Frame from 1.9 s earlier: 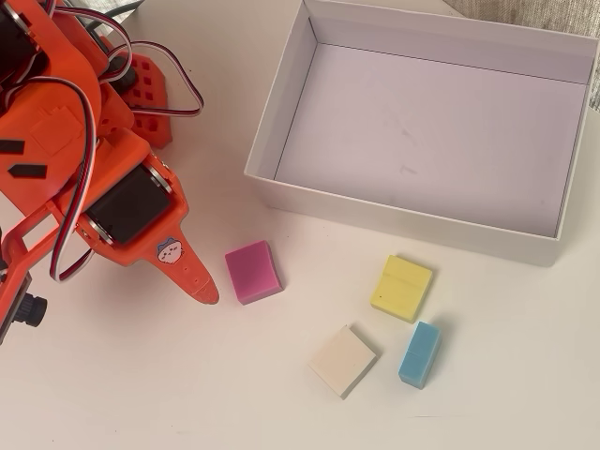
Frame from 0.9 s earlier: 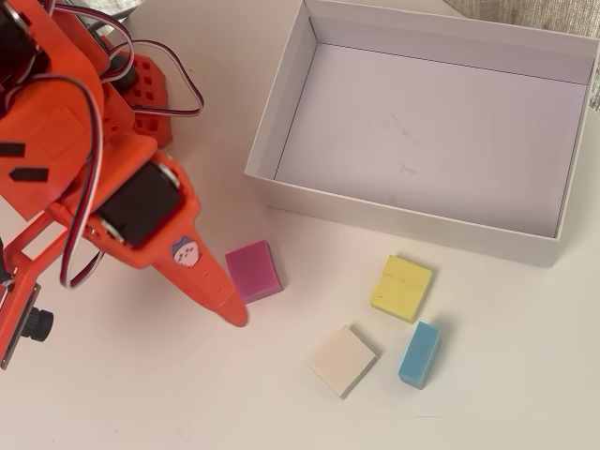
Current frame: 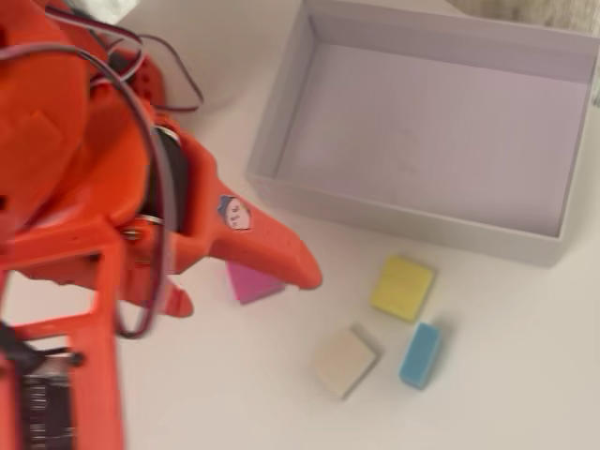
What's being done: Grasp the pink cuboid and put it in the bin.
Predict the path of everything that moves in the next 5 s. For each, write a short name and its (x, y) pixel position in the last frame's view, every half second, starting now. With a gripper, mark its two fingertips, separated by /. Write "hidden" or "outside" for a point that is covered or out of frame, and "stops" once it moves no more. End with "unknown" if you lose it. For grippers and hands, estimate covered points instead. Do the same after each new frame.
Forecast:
pink cuboid: (254, 272) (254, 272) (254, 272) (243, 275) (231, 276) (213, 268) (323, 232) (357, 170) (381, 124) (363, 141) (346, 158)
gripper: (184, 301)/(297, 289) (195, 281)/(295, 260) (189, 278)/(283, 257) (195, 283)/(284, 264) (197, 298)/(225, 293) (185, 285)/(214, 279) (306, 272)/(340, 251) (404, 101)/(436, 90) (362, 148)/(445, 118) (463, 261)/(528, 215) (222, 362)/(235, 395)

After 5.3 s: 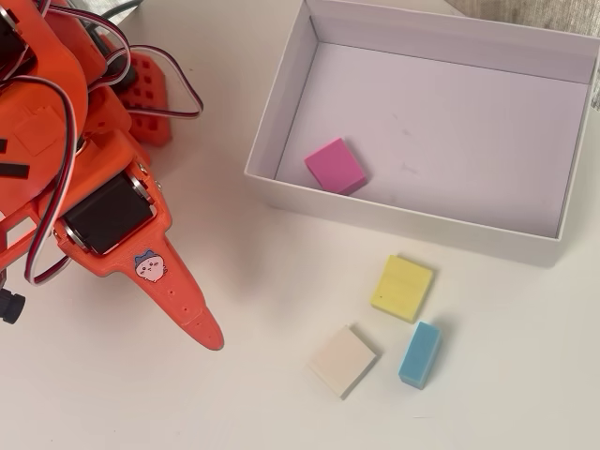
gripper: (196, 311)/(214, 348) (190, 293)/(190, 294) stops

